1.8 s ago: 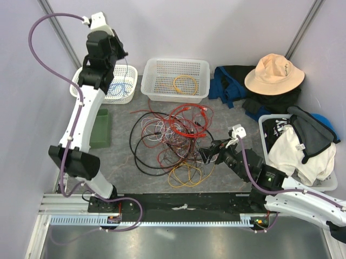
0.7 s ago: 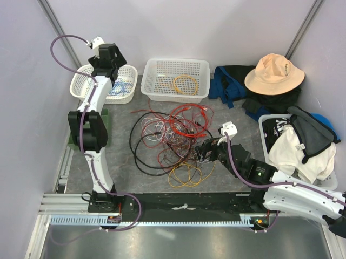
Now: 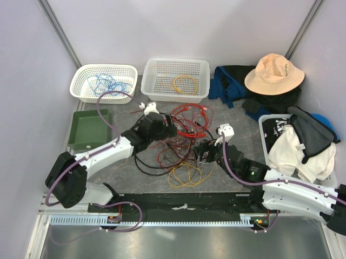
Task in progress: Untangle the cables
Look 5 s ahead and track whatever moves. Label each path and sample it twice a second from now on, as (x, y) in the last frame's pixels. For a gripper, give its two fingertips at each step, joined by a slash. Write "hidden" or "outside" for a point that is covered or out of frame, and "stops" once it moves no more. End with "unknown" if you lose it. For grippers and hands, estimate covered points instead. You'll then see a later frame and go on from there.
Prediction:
red ethernet cable: (189, 119) (189, 119) (189, 119) (195, 126) (189, 131) (190, 133) (191, 131) (174, 112) hidden (85, 122) (89, 118)
red ethernet cable: (190, 122) (190, 122) (190, 122) (197, 137) (196, 147) (197, 150) (195, 151) stops
robot's left gripper: (160, 132)/(175, 128) (147, 152)/(161, 145) (137, 158)/(151, 150) (136, 156)/(149, 148) (151, 138)/(163, 135) (175, 134)/(185, 133) (188, 132)/(188, 132) (159, 104)/(159, 104) (103, 98)/(103, 98) (77, 108)/(77, 108) (83, 107)/(83, 107)
robot's right gripper: (193, 146)/(208, 142) (177, 130)/(192, 127) (171, 133)/(184, 129) (175, 131)/(176, 131) (186, 141)/(186, 141) (186, 144)/(186, 144) (187, 147)/(188, 147) (193, 141)/(210, 135) (199, 141)/(215, 135) (198, 145)/(213, 139) (196, 148)/(211, 141)

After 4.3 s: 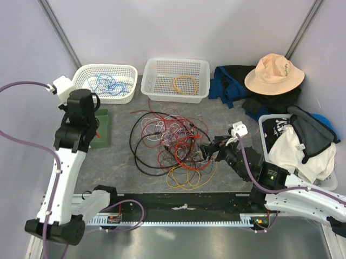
red ethernet cable: (84, 123) (88, 119) (85, 124) (82, 131) (80, 132) (78, 133) (86, 132) (89, 128) (90, 124) stops
robot's left gripper: (79, 105)/(79, 105) (82, 107)/(82, 107) (75, 108)/(75, 108) (66, 129)/(66, 129) (63, 129)/(63, 129) (66, 133)/(66, 133) (80, 130)/(80, 130) (83, 133)/(83, 124) (80, 131)/(81, 119) (121, 127)/(126, 119) (151, 139)/(158, 136)
robot's right gripper: (199, 143)/(214, 137) (196, 147)/(211, 140) (195, 149)/(210, 142) (194, 152)/(208, 144) (194, 153)/(208, 146) (193, 154)/(207, 147) (192, 154)/(206, 147) (192, 154)/(206, 147) (191, 156)/(205, 148) (187, 155)/(202, 148) (181, 161)/(193, 154)

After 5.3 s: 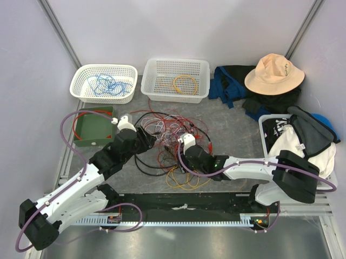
red ethernet cable: (194, 151) (192, 146) (190, 142) (187, 138) (184, 135) (153, 113) (122, 114) (97, 121) (96, 127) (100, 126) (101, 122)
robot's left gripper: (148, 141)/(155, 138) (148, 142)/(155, 139) (162, 131)/(170, 130) (181, 137)/(186, 138) (177, 134)/(177, 134) (136, 108)/(136, 108) (124, 116)/(124, 116) (89, 120)/(89, 120) (91, 117)/(91, 117) (100, 127)/(100, 127) (93, 131)/(98, 120)
robot's right gripper: (178, 164)/(186, 159) (179, 161)/(179, 161) (182, 147)/(182, 147) (183, 147)/(183, 147) (182, 150)/(197, 140) (194, 141)/(211, 133) (193, 145)/(209, 137) (192, 148)/(207, 140) (193, 151)/(208, 143) stops

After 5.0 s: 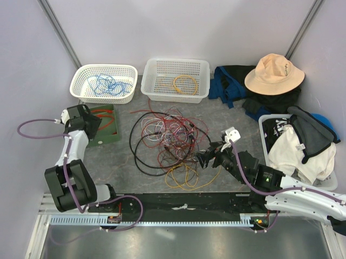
robot's left gripper: (95, 133)/(100, 122) (89, 125)/(96, 108) (143, 132)/(157, 125) (160, 142)/(173, 138) (173, 135)/(186, 132) (174, 133)/(174, 133) (170, 122)/(170, 122) (171, 124)/(171, 124) (172, 125)/(172, 125) (157, 122)/(174, 123) (158, 119)/(172, 124)
robot's right gripper: (195, 151)/(209, 143) (192, 152)/(207, 144) (184, 153)/(199, 146) (187, 147)/(203, 142) (193, 148)/(209, 143) (196, 147)/(213, 142) (190, 140)/(205, 136) (178, 136)/(189, 131) (169, 144)/(174, 140) (183, 133)/(183, 133) (193, 124)/(193, 124)

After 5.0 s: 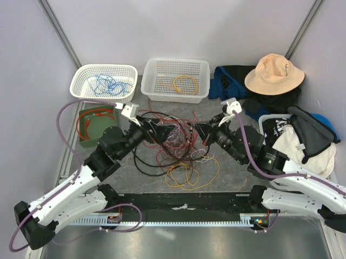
thin red wire: (172, 135) (172, 135) (172, 134) (170, 132) (163, 125) (160, 122) (160, 123) (160, 123) (166, 124) (171, 126) (172, 134)
robot's left gripper: (161, 119)/(174, 125) (185, 133)/(192, 148) (195, 130)/(197, 135) (177, 98)/(177, 98) (121, 58)/(121, 58) (121, 48)/(121, 48) (133, 57)/(133, 57) (133, 67)/(133, 67) (135, 82)/(135, 82) (157, 95)/(157, 95) (184, 116)/(184, 119)
robot's right gripper: (193, 123)/(193, 123) (191, 119)/(191, 119) (187, 119)/(187, 119) (201, 120)/(218, 116) (201, 130)/(219, 127) (183, 138)/(199, 131) (162, 122)/(179, 114) (168, 103)/(168, 102) (193, 88)/(193, 88) (197, 88)/(197, 88) (181, 107)/(181, 107)

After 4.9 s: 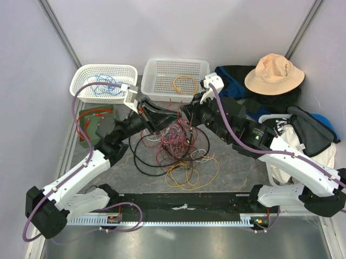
thin red wire: (172, 134) (172, 135) (173, 136) (174, 137) (174, 136) (173, 135) (170, 133) (167, 133) (162, 128) (156, 118) (152, 112)
robot's left gripper: (180, 113)/(181, 114) (184, 117)/(184, 121) (183, 117)/(184, 121) (185, 127)/(186, 130) (188, 126)/(189, 129) (186, 123)/(186, 123) (175, 109)/(175, 109) (162, 113)/(162, 113) (143, 89)/(143, 89) (122, 49)/(122, 49) (126, 48)/(126, 48)
robot's right gripper: (182, 106)/(182, 106) (179, 111)/(179, 111) (182, 114)/(182, 114) (180, 111)/(180, 111) (177, 111)/(177, 111) (177, 111)/(177, 111) (178, 119)/(197, 111) (213, 106)/(236, 102) (221, 119)/(244, 116) (208, 135)/(228, 130) (189, 138)/(206, 132)

